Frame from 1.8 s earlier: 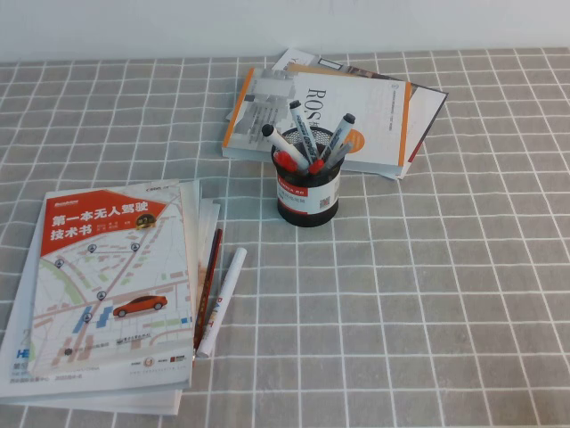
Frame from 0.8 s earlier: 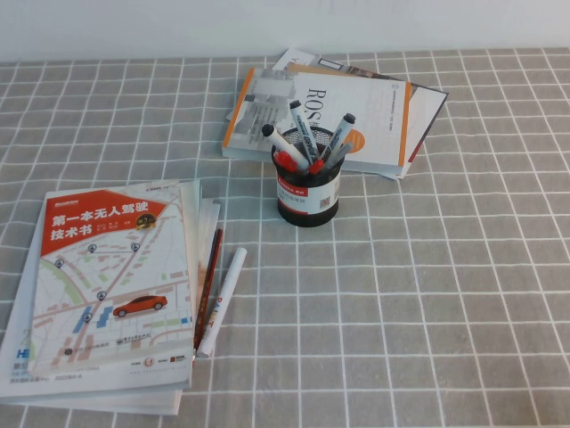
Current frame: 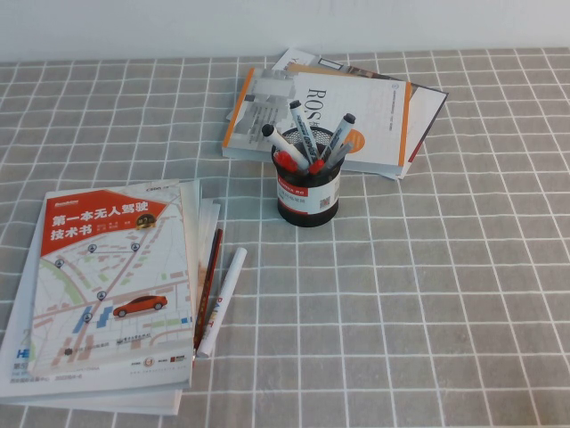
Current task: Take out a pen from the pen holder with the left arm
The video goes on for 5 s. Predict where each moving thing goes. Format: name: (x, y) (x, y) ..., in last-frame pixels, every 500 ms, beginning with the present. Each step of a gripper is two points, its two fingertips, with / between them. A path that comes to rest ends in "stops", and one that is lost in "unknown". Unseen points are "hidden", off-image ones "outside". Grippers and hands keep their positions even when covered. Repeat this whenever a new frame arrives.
black robot gripper: outside outside outside outside outside (152, 183)/(190, 201) (231, 164)/(264, 188) (263, 154)/(293, 179) (277, 129)/(303, 152) (239, 44)/(263, 52) (195, 39)/(211, 45)

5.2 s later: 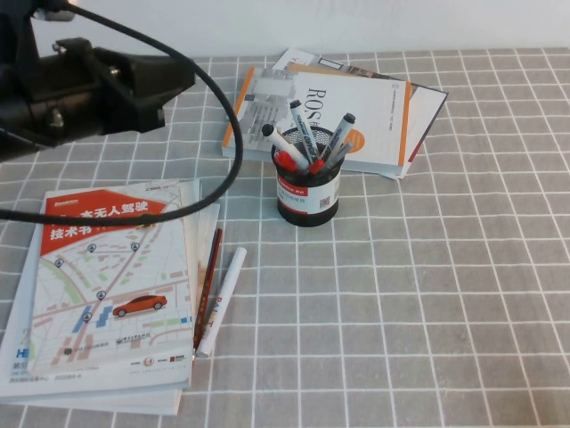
red pen: (297, 178) (297, 178) (297, 178) (297, 178) (297, 178) (297, 178) (296, 177) (296, 176) (289, 115) (216, 26) (203, 126)
black robot gripper: (183, 64)/(194, 76) (157, 132)/(169, 140) (165, 149)/(193, 162) (210, 161)/(257, 180) (244, 160)/(289, 181) (262, 150)/(298, 167) (273, 144)/(294, 154) (279, 145)/(295, 152) (277, 84)/(292, 94) (191, 14)/(208, 16) (192, 94)/(214, 100)

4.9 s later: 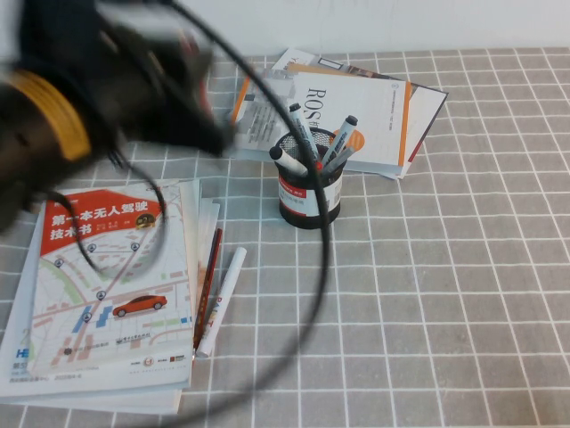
red pen: (197, 76) (227, 325) (243, 293) stops
black robot gripper: (183, 46)/(207, 53) (228, 284)/(244, 287) (244, 255)/(260, 259) (245, 254)/(261, 258) (246, 253)/(262, 257) (240, 254)/(268, 259) (240, 197)/(278, 205) (166, 261)/(206, 270) outside outside outside

